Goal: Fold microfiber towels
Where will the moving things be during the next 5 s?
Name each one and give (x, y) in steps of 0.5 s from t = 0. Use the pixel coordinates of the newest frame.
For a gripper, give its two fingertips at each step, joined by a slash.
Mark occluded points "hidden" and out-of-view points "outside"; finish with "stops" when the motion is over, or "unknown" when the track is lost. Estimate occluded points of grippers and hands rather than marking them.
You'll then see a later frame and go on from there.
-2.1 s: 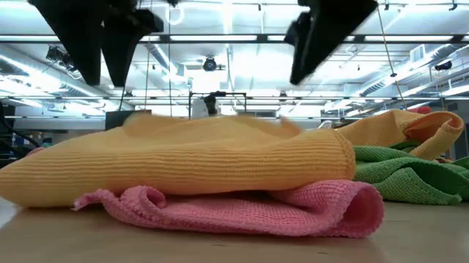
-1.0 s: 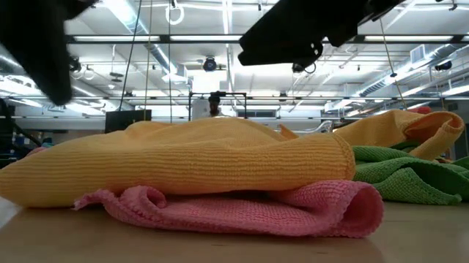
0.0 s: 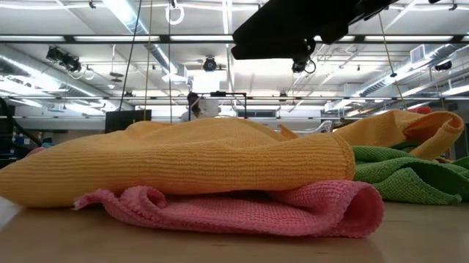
orange microfiber towel: (183, 159) (183, 159) (183, 159) (183, 159) (183, 159) (183, 159) (181, 160) (174, 162) (164, 164) (161, 167) (165, 170)
pink microfiber towel: (242, 209) (242, 209) (242, 209) (242, 209) (242, 209) (242, 209) (242, 209) (237, 210) (230, 213) (230, 214) (236, 212)
robot's left gripper: outside (49, 68)/(46, 68) (53, 83)/(46, 80) outside (19, 168)/outside (24, 175)/outside (41, 179)/(20, 167) outside outside outside (85, 151)/(48, 145)
robot's right gripper: (234, 42)/(234, 56) (225, 57)/(226, 67) (221, 67)/(222, 75) (222, 69)/(223, 76) (221, 65)/(222, 74) (223, 63)/(222, 72) (223, 62)/(223, 72) (223, 62)/(223, 72) (223, 61)/(223, 71) (213, 30)/(210, 52) (198, 97)/(200, 105)

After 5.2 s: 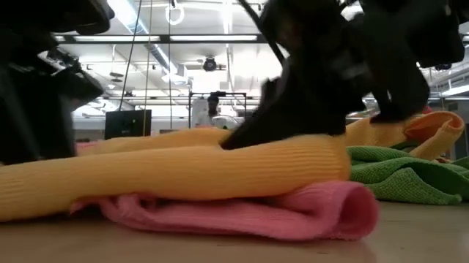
orange microfiber towel: (167, 171) (169, 168) (169, 168) (169, 168) (169, 168) (169, 168) (169, 168) (169, 166) (169, 165) (156, 161) (134, 150)
pink microfiber towel: (238, 211) (242, 212) (242, 212) (242, 212) (242, 212) (242, 212) (242, 212) (241, 212) (240, 212) (227, 213) (191, 216)
robot's left gripper: (60, 171)/(18, 170) (39, 122)/outside (64, 119)/outside (52, 126)/outside (40, 169)/(18, 166) (61, 190)/(24, 166) (68, 190)/(11, 171) (97, 158)/(47, 129) (102, 163)/(94, 157) (75, 146)/(74, 145) (56, 117)/(52, 114)
robot's right gripper: (228, 154)/(225, 149) (227, 63)/(225, 75) (233, 14)/(228, 41) (232, 7)/(230, 35) (232, 6)/(229, 35) (252, 4)/(242, 31) (208, 32)/(212, 50) (184, 17)/(189, 34) (186, 14)/(191, 33) (183, 6)/(186, 32) (176, 49)/(182, 67)

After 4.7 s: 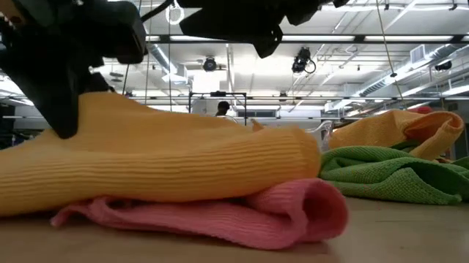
orange microfiber towel: (144, 159) (128, 145) (143, 139) (157, 142) (160, 141) (150, 158) (150, 158) (150, 155) (162, 140) (179, 136) (193, 140)
pink microfiber towel: (214, 215) (176, 216) (185, 205) (192, 198) stops
robot's left gripper: (65, 138)/(62, 136) (74, 110)/(72, 108) (118, 106)/(118, 101) (160, 121)/(161, 116) (162, 110)/(161, 94) (10, 162)/outside outside (7, 201)/outside (23, 119)/(20, 118) (126, 92)/(124, 92) (171, 111)/(166, 109)
robot's right gripper: (179, 3)/(184, 32) (167, 103)/(176, 109) (180, 164)/(188, 158) (193, 177)/(198, 169) (193, 177)/(198, 169) (193, 177)/(199, 170) stops

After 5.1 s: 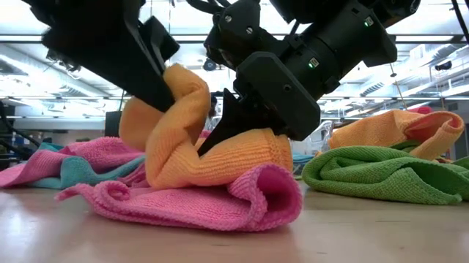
orange microfiber towel: (196, 141) (204, 153) (201, 149) (198, 144) (198, 142) (199, 144) (202, 142) (207, 138) (212, 134) (208, 137) (207, 138)
pink microfiber towel: (194, 201) (197, 202) (204, 204) (210, 206) (213, 207) stops
robot's left gripper: (179, 114)/(175, 113) (155, 150)/(149, 150) (166, 116)/(157, 115) (154, 120)/(143, 119) (145, 116)/(138, 115) (153, 119)/(146, 118) (162, 99)/(153, 95) (178, 108)/(172, 104) (183, 67)/(174, 58) (152, 52)/(141, 41) (110, 85)/(77, 86)
robot's right gripper: (190, 176)/(196, 170) (192, 178)/(198, 172) (190, 176)/(197, 170) (202, 144)/(209, 145) (243, 140)/(245, 139) (279, 138)/(275, 137) (338, 164)/(324, 156) (318, 78)/(307, 90) (305, 106)/(301, 116) (301, 98)/(297, 110) (301, 99)/(297, 111)

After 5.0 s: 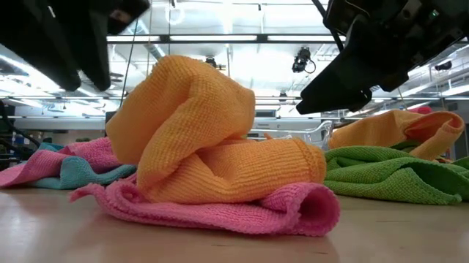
orange microfiber towel: (207, 138) (207, 138) (210, 137) (216, 134) (211, 134) (217, 136) (228, 140) (230, 144) (229, 143) (229, 143) (233, 136)
robot's left gripper: (110, 85)/(77, 86) (83, 164)/(34, 177) (132, 145)/(111, 148) (152, 94)/(144, 94) (85, 135)/(64, 134) (157, 128)/(140, 130) (205, 82)/(203, 82) (230, 96)/(220, 97) (247, 50)/(242, 46) (200, 99)/(188, 91) (219, 93)/(211, 84)
robot's right gripper: (301, 99)/(297, 111) (299, 95)/(296, 108) (300, 92)/(296, 105) (304, 89)/(299, 103) (305, 88)/(300, 102) (305, 87)/(300, 102) (304, 87)/(300, 102) (300, 84)/(296, 100) (294, 97)/(290, 110) (254, 83)/(251, 91) (228, 98)/(233, 97)

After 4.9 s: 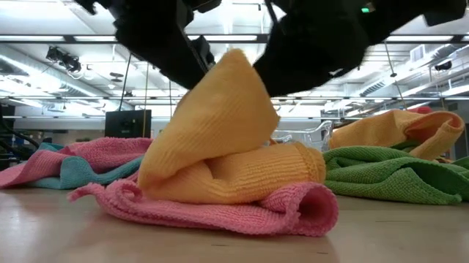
orange microfiber towel: (228, 140) (254, 119) (261, 131) (255, 135) (249, 141) (241, 150) (238, 155) (237, 159) (237, 160) (235, 161) (233, 161)
robot's left gripper: (218, 100)/(209, 91) (234, 70)/(232, 68) (264, 84)/(263, 84) (268, 83)/(265, 82) (235, 45)/(225, 39) (252, 124)/(249, 125) (255, 122)/(251, 122) (236, 71)/(228, 68) (227, 158)/(220, 159) (222, 162)/(215, 163) (222, 162)/(214, 163)
robot's right gripper: (223, 102)/(227, 101) (241, 92)/(247, 90) (270, 110)/(269, 111) (286, 104)/(282, 109) (280, 127)/(279, 130) (252, 148)/(255, 155) (252, 193)/(255, 191) (323, 103)/(312, 111) (298, 135)/(289, 125) (259, 135)/(254, 127) (260, 114)/(247, 103)

